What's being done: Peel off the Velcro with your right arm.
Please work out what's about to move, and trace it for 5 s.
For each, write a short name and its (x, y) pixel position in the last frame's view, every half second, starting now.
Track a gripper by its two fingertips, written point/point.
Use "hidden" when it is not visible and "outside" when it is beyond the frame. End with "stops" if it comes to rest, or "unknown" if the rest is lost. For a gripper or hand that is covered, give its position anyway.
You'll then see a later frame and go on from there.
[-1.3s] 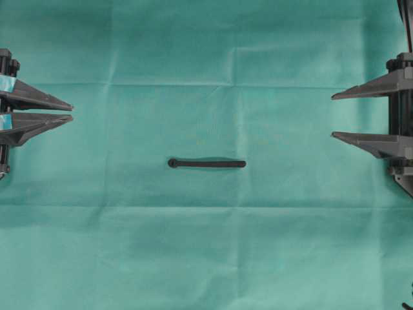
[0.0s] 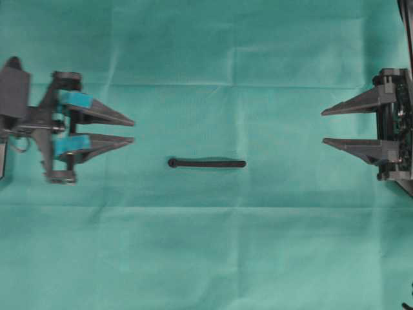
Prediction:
black Velcro strap: (207, 163) (207, 163) (207, 163) (207, 163) (207, 163) (207, 163) (207, 163) (207, 162) (209, 161) (214, 159) (207, 150)
robot's left gripper: (135, 124)/(133, 143) (191, 129)/(191, 151) (210, 129)/(210, 163) (208, 145)/(208, 176) (205, 152)/(205, 181) (202, 155)/(202, 183) (200, 151)/(201, 179) (198, 158)/(198, 170) (197, 163)/(197, 168) (200, 164)/(200, 168) (188, 155)/(189, 159)
robot's right gripper: (331, 136)/(329, 119) (331, 138)/(329, 121) (331, 139)/(330, 122) (331, 139)/(330, 122) (331, 139)/(330, 123) (331, 140)/(330, 123) (332, 140)/(331, 124) (333, 140)/(332, 124) (333, 141)/(332, 124) (331, 138)/(330, 122) (306, 144)/(305, 127)

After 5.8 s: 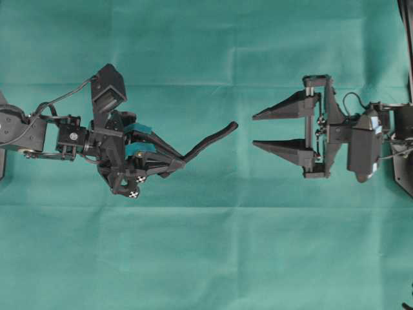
black Velcro strap: (200, 146) (200, 147) (200, 147) (200, 147) (199, 147) (198, 147) (197, 147) (196, 147) (195, 146) (193, 144) (191, 143)
robot's right gripper: (259, 137)/(259, 121) (248, 136)/(248, 120) (246, 137)/(245, 121) (243, 142)/(242, 126) (243, 143)/(242, 129) (242, 140)/(242, 132) (243, 138)/(242, 135) (241, 139)/(241, 137) (241, 141)/(240, 138) (234, 137)/(233, 134) (233, 136)/(233, 134)

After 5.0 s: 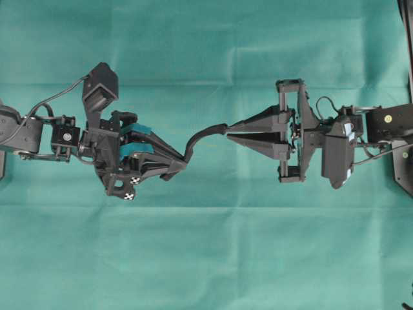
black Velcro strap: (191, 143) (193, 147) (194, 152) stops
robot's left gripper: (186, 158)/(187, 162) (186, 162)/(186, 166) (185, 167)/(185, 171) (181, 168)/(181, 172) stops
robot's right gripper: (233, 136)/(233, 134) (233, 134)/(233, 131) (233, 132)/(233, 130) (234, 133)/(234, 131) (237, 135)/(237, 132) (245, 134)/(244, 132) (243, 136)/(243, 129) (237, 141)/(236, 125) (237, 143)/(236, 126) (236, 141)/(236, 131) (236, 138)/(235, 135)

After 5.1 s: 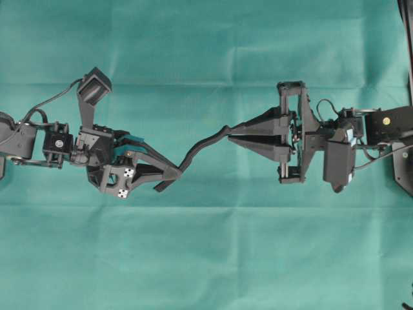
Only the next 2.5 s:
black Velcro strap: (191, 154) (190, 152) (188, 150) (187, 148) (193, 148) (199, 149)
robot's left gripper: (179, 168)/(180, 170) (179, 169)/(180, 171) (180, 167)/(180, 169) (187, 164)/(188, 167) (188, 156)/(189, 158) (189, 146)/(190, 148)
robot's right gripper: (235, 138)/(235, 135) (234, 136)/(233, 135) (233, 137)/(233, 137) (216, 142)/(216, 142) (201, 151)/(201, 150) (197, 179)/(197, 179)

